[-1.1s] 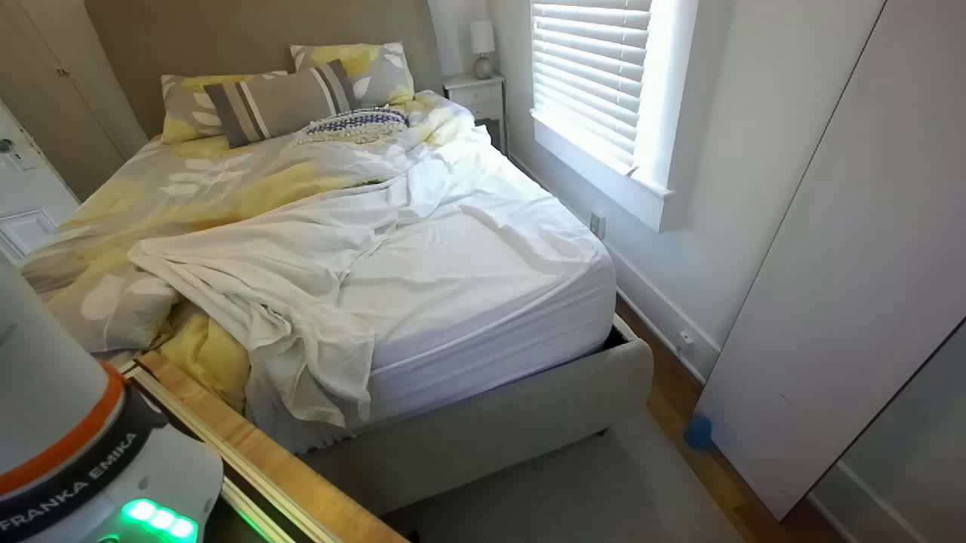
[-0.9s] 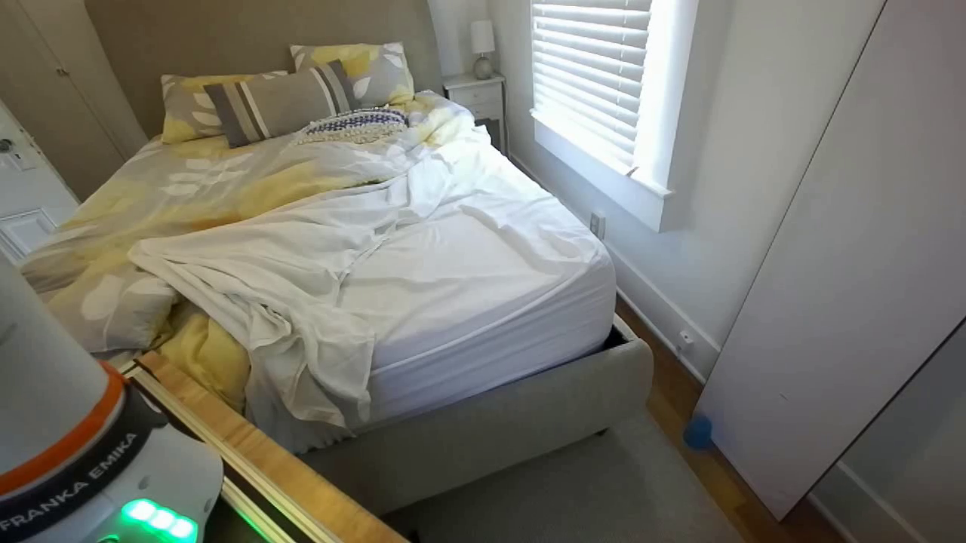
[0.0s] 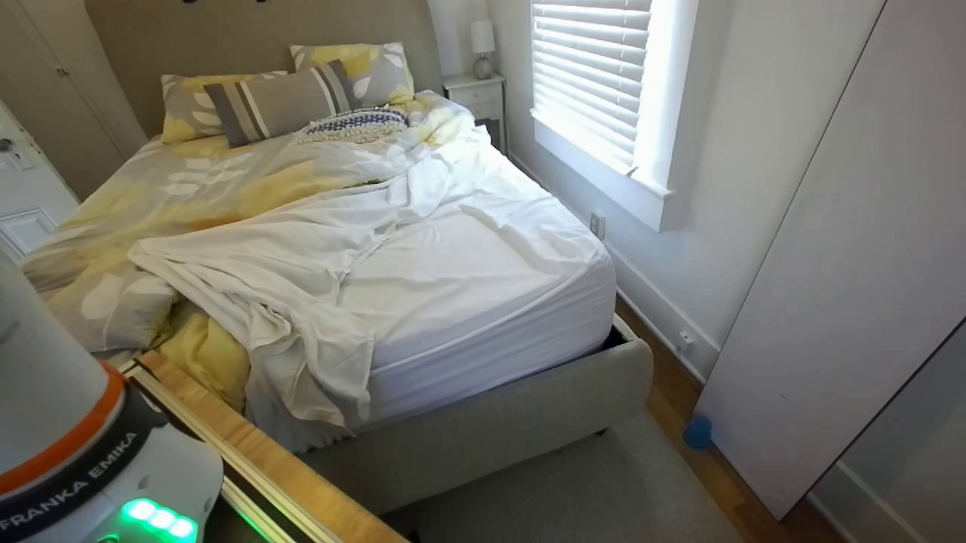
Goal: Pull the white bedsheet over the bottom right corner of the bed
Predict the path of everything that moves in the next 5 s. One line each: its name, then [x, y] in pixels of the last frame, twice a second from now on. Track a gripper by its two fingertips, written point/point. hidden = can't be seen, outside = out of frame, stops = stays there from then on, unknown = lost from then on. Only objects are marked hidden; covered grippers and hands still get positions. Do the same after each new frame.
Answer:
gripper: [267, 2]/[200, 4] [232, 67]/[179, 74] [257, 151]/[211, 148] [276, 215]/[233, 209] [277, 219]/[235, 212] [283, 218]/[237, 215] [304, 243]/[258, 241] [324, 260]/[287, 259] [341, 269]/[311, 271] [332, 271]/[320, 272] [344, 256]/[342, 256]

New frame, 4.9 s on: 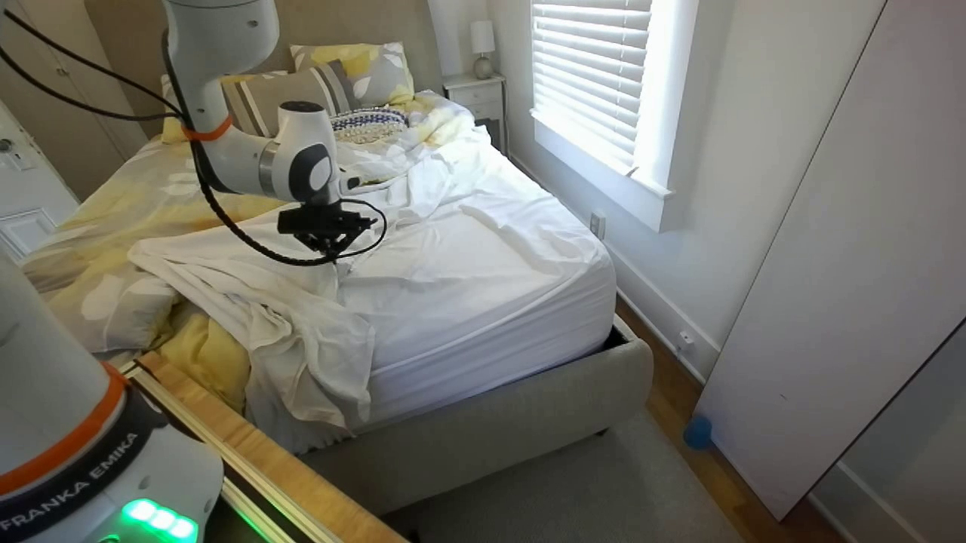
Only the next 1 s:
white bedsheet: [302, 275] [324, 276] [343, 278]
gripper: [335, 262]/[333, 262] [436, 207]/[434, 207] [485, 185]/[483, 185]

